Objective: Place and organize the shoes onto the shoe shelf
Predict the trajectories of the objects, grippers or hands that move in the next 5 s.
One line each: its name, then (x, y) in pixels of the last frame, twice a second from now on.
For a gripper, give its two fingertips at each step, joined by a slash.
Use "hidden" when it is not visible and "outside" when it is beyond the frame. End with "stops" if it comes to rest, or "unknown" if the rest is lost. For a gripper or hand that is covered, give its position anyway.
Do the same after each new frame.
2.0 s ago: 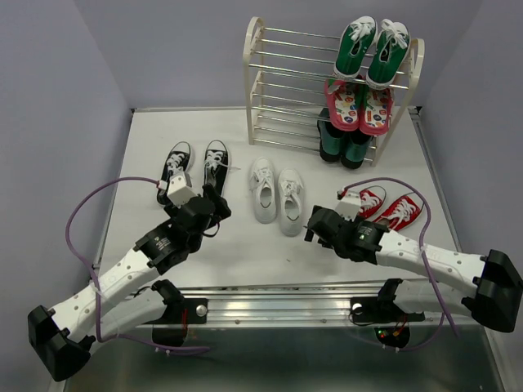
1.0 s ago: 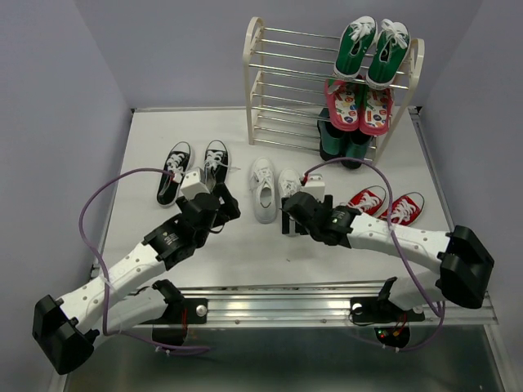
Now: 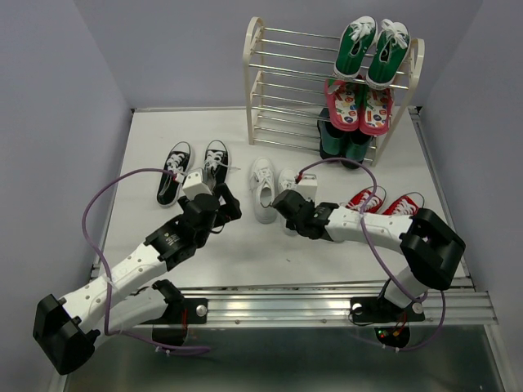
white sneaker: (288, 202) (292, 186) (295, 168) (299, 152) (299, 140) (298, 129) (299, 125) (301, 127) stops
robot's left gripper: (211, 208)/(237, 201) (209, 208)/(235, 200) (208, 208)/(234, 199) (206, 208)/(232, 198) (206, 202)/(231, 192) (207, 201)/(232, 192) (207, 201)/(232, 191) (208, 200)/(233, 190) (209, 200)/(234, 191) (214, 202)/(239, 194) (245, 210)/(271, 210)
robot's right gripper: (293, 217)/(296, 217) (306, 206)/(308, 206) (301, 192)/(303, 192) (299, 170)/(302, 170) (300, 154)/(303, 154) (296, 144)/(298, 144) (298, 138)/(301, 139) (301, 140)/(303, 140) (296, 135)/(309, 138) (292, 132)/(316, 139) (307, 171)/(333, 179)

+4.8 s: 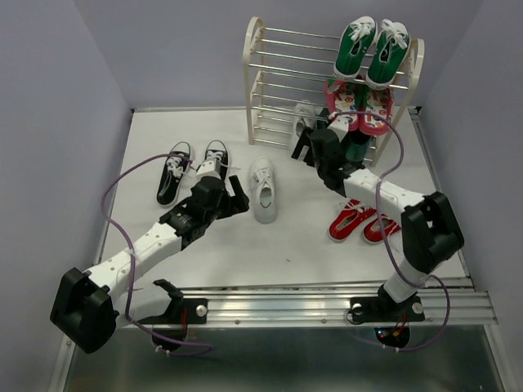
white sneaker: (263, 190) (263, 190) (263, 190) (262, 191) (262, 186) (264, 168) (266, 151) (270, 139) (271, 131) (274, 123) (277, 120)
robot's left gripper: (223, 204)/(248, 199) (253, 207)/(279, 206) (255, 204)/(277, 203) (264, 206)/(265, 206) (262, 197)/(264, 197) (259, 177)/(262, 178) (264, 163)/(266, 164) (267, 150)/(269, 151) (266, 143)/(268, 143) (269, 136)/(272, 137) (272, 134)/(275, 135)
robot's right gripper: (298, 147)/(322, 155) (320, 182)/(345, 190) (328, 184)/(354, 193) (331, 185)/(358, 194) (331, 188)/(358, 196) (331, 188)/(358, 196) (332, 189)/(359, 196) (333, 190)/(360, 196) (334, 191)/(362, 197) (337, 188)/(365, 195) (339, 188)/(368, 194)

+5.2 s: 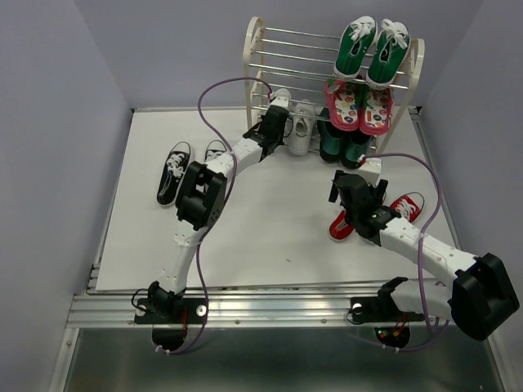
robot's left gripper: (272, 134)/(274, 135) (269, 130)/(278, 131) (263, 130)/(285, 133) (263, 141)/(289, 144) (239, 192)/(266, 192) (222, 197)/(249, 193) (201, 192)/(227, 186) (199, 189)/(225, 186) (202, 193)/(222, 190) (204, 187)/(221, 185) (212, 186)/(212, 186)
robot's right gripper: (340, 187)/(368, 194) (339, 187)/(368, 193) (339, 188)/(368, 194) (337, 190)/(365, 197) (341, 208)/(368, 217) (335, 218)/(361, 228) (331, 212)/(358, 221) (322, 201)/(350, 206) (319, 193)/(347, 196) stops

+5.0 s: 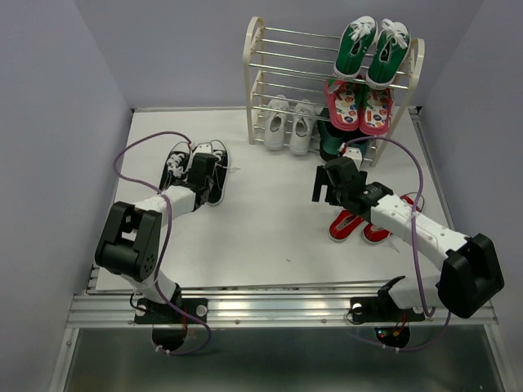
black sneaker with white laces: (217, 172) (219, 171) (231, 171) (253, 150) (274, 126) (297, 100) (309, 81) (310, 83) (309, 79) (308, 83) (307, 90)
robot's left gripper: (212, 186)/(212, 186) (213, 185)/(213, 185) (220, 183)/(220, 183) (244, 171)/(244, 171) (265, 144)/(265, 144) (286, 118)/(286, 118) (298, 102)/(298, 102) (300, 103)/(300, 103) (301, 101)/(301, 101) (296, 96)/(303, 95) (293, 95)/(316, 94)
robot's right gripper: (317, 192)/(345, 195) (318, 189)/(346, 192) (322, 188)/(350, 191) (332, 185)/(361, 190) (340, 184)/(370, 190) (341, 189)/(371, 195) stops

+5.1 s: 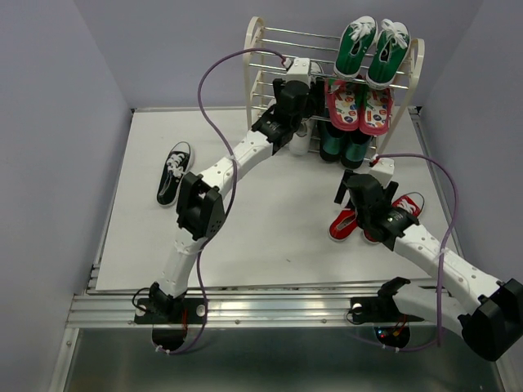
black sneaker with white laces: (174, 174) (174, 174) (174, 174) (174, 174) (174, 174) (174, 174) (174, 174) (174, 174) (172, 171) (208, 155) (247, 123)
robot's left gripper: (293, 97)/(321, 98) (256, 134)/(286, 137) (166, 186)/(191, 173) (151, 176)/(176, 170) (156, 184)/(182, 182) (155, 193)/(180, 190) (156, 189)/(178, 187) (163, 188)/(171, 187) (170, 184)/(170, 184) (201, 168)/(201, 168) (237, 141)/(237, 141)
robot's right gripper: (344, 188)/(373, 196) (343, 188)/(372, 196) (337, 194)/(366, 199) (330, 200)/(359, 202) (312, 202)/(339, 200) (308, 199)/(335, 196) (308, 200)/(335, 197) (309, 199)/(336, 196) (310, 199)/(337, 195) (313, 196)/(340, 194) (316, 194)/(343, 191)

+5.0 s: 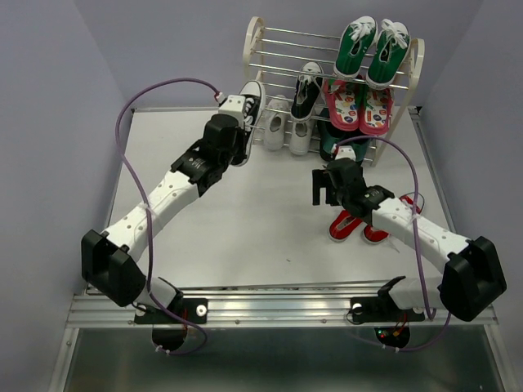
black sneaker with white laces: (247, 123) (262, 123) (270, 106) (274, 93) (276, 85) (279, 80) (279, 77) (279, 75) (279, 80) (279, 85) (279, 87)
robot's left gripper: (239, 140)/(239, 140) (254, 137)/(254, 137) (264, 119)/(264, 119) (265, 108)/(265, 108) (267, 102)/(267, 102) (273, 97)/(273, 97) (272, 93)/(272, 93) (271, 93)/(272, 93) (267, 81)/(276, 82) (264, 91)/(284, 94) (255, 103)/(286, 108)
robot's right gripper: (316, 193)/(344, 191) (319, 191)/(348, 189) (321, 190)/(350, 188) (322, 190)/(351, 189) (323, 190)/(352, 189) (323, 190)/(352, 189) (323, 190)/(352, 189) (323, 191)/(352, 189) (324, 191)/(352, 190) (324, 191)/(352, 190) (327, 193)/(356, 196)

